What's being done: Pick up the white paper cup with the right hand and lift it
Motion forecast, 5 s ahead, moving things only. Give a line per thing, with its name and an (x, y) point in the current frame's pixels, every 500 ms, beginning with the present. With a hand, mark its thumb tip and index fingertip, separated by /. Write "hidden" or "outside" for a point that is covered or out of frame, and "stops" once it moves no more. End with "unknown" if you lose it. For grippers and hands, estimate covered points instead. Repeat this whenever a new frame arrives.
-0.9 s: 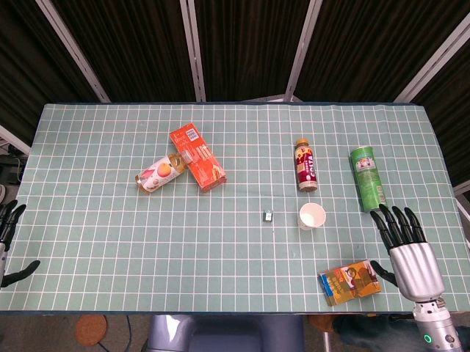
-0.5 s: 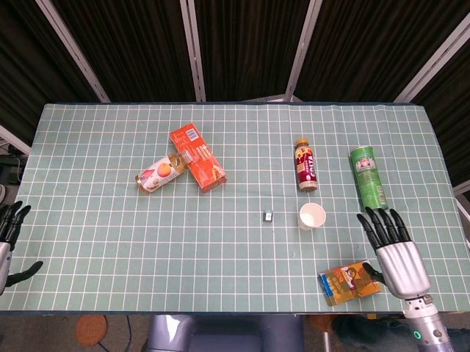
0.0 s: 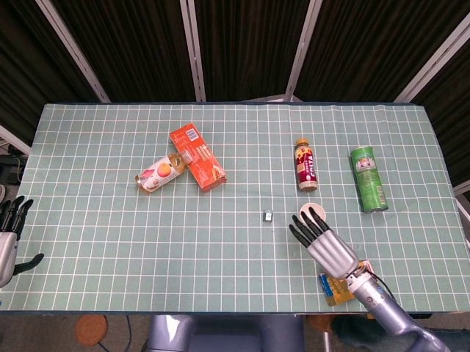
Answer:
white paper cup: (311, 216) (311, 216) (313, 216) (312, 216) (300, 225) (284, 239) (290, 241) (296, 242) (294, 241) (293, 242) (273, 232)
right hand: (316, 255)/(290, 225) (308, 236)/(279, 218) (319, 229)/(292, 207) (318, 227)/(294, 208) (303, 236)/(284, 218) (291, 252)/(271, 225) (292, 259)/(263, 231) (293, 261)/(261, 244) (296, 258)/(269, 244) (296, 255)/(272, 238) (280, 246)/(261, 220)

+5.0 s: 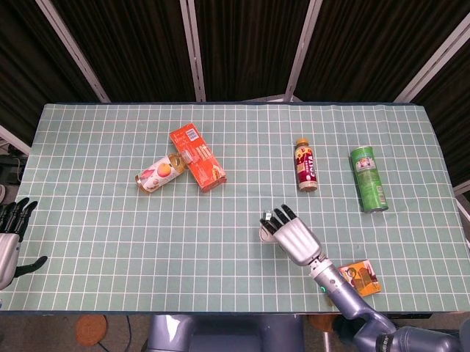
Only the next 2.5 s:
white paper cup: (273, 232) (263, 208) (262, 203) (263, 204) (269, 212) (274, 216)
right hand: (280, 246)/(261, 220) (261, 221)/(255, 191) (259, 214)/(255, 186) (260, 216)/(256, 186) (263, 222)/(259, 186) (278, 228)/(272, 182)

